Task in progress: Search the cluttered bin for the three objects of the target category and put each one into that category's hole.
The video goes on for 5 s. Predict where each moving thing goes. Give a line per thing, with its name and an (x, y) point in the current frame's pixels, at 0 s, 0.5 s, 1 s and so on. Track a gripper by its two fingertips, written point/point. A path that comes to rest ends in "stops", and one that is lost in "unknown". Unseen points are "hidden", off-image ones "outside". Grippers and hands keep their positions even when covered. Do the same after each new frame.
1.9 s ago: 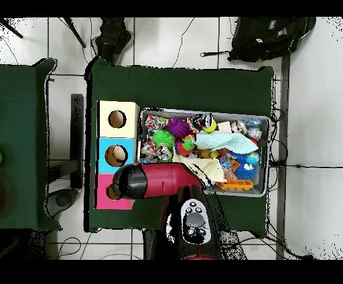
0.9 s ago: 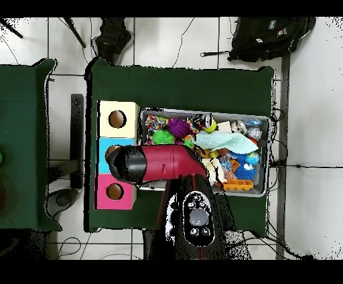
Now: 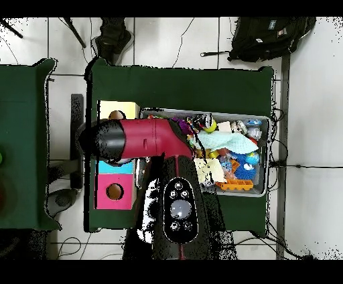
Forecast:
gripper: (134, 139)/(134, 139) (123, 138)/(123, 138) (123, 139)/(123, 139) (124, 142)/(124, 142) (123, 148)/(123, 148) (115, 154)/(115, 154) (116, 157)/(116, 157) (118, 157)/(118, 157) (124, 161)/(125, 161) (114, 160)/(125, 160) (114, 160)/(125, 160)

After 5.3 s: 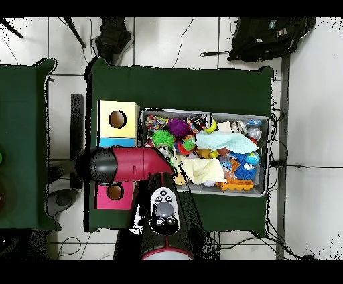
gripper: (115, 160)/(126, 160) (121, 157)/(133, 157) (134, 149)/(146, 149) (152, 146)/(163, 147) (171, 146)/(182, 148) (178, 148)/(189, 150) (181, 149)/(192, 151) (191, 147)/(202, 149) (202, 148)/(213, 150) (205, 146)/(217, 148) (213, 143)/(224, 145)

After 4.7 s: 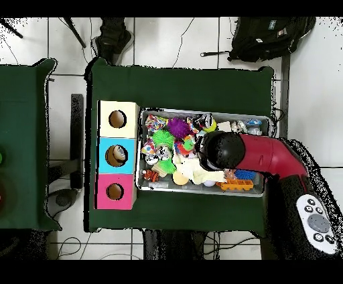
gripper: (206, 145)/(217, 147) (216, 142)/(228, 144) (224, 138)/(235, 140) (224, 137)/(235, 139) (219, 139)/(230, 140) (218, 143)/(229, 144) (218, 148)/(228, 149) (216, 158)/(226, 159) (213, 169)/(224, 170) (214, 171)/(224, 171) (221, 172)/(231, 173)

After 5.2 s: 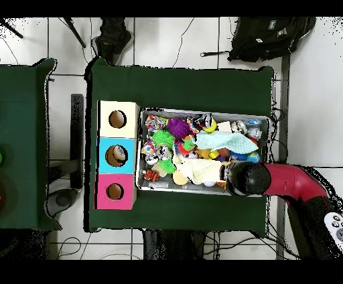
gripper: (226, 172)/(236, 173) (226, 172)/(236, 173) (225, 172)/(236, 173) (227, 171)/(238, 172) (230, 171)/(240, 171) (232, 169)/(243, 170) (233, 170)/(244, 170) (237, 168)/(247, 168) (242, 165)/(242, 165) (240, 163)/(240, 163) (238, 162)/(238, 162)

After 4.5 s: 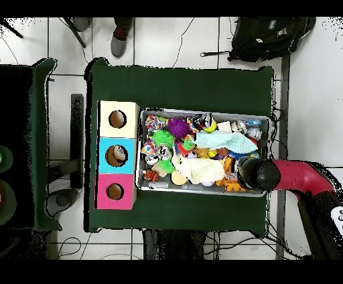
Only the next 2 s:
pale yellow cloth: (199, 169) (199, 169) (197, 169) (194, 169) (192, 169)
gripper: (240, 163)/(240, 163) (238, 162)/(238, 162) (230, 158)/(230, 158) (222, 156)/(222, 156) (211, 159)/(211, 159)

